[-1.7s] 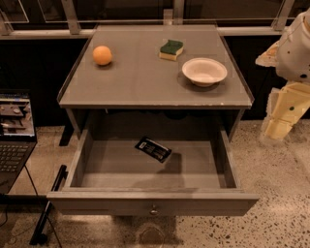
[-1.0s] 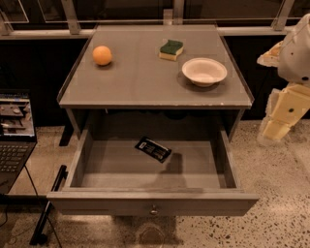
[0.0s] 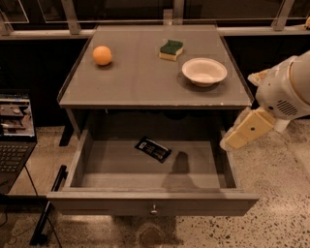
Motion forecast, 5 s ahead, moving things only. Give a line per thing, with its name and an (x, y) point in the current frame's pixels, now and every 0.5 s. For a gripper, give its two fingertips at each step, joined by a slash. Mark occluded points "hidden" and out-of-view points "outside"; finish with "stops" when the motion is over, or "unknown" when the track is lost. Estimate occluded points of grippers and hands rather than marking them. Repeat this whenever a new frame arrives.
robot gripper with pale yellow fingers: (223, 146)/(248, 78) (223, 145)/(250, 77) (212, 153)/(240, 93) (197, 164)/(228, 114) (187, 170)/(220, 124) (182, 170)/(217, 131) (172, 170)/(206, 133) (159, 171)/(191, 133) (155, 172)/(186, 136) (155, 170)/(187, 137) (152, 168)/(185, 137)

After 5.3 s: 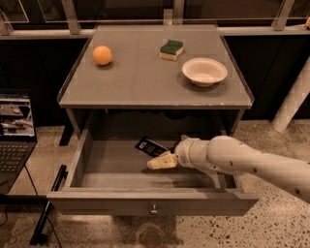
robot gripper with pale yellow fingers: (149, 166)/(182, 137) (144, 166)/(176, 136) (139, 169)/(171, 136) (139, 168)/(170, 136) (140, 168)/(168, 137) (141, 167)/(167, 137) (143, 164)/(166, 138) (150, 155)/(163, 141) (147, 154)/(156, 143) (148, 153)/(157, 142) (151, 152)/(160, 139)

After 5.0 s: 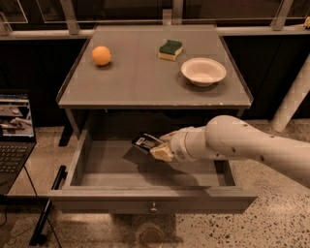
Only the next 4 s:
black wrapped snack bar: (151, 145) (159, 125) (160, 108) (157, 92) (148, 74) (146, 74) (143, 75) (142, 77) (142, 85)
robot gripper with pale yellow fingers: (151, 152)/(160, 139) (159, 135)/(170, 120) (161, 119)/(172, 102) (157, 102)/(169, 85) (149, 84)/(160, 69) (146, 82)/(156, 69) (142, 81)/(153, 70) (140, 82)/(152, 69) (137, 86)/(153, 69)

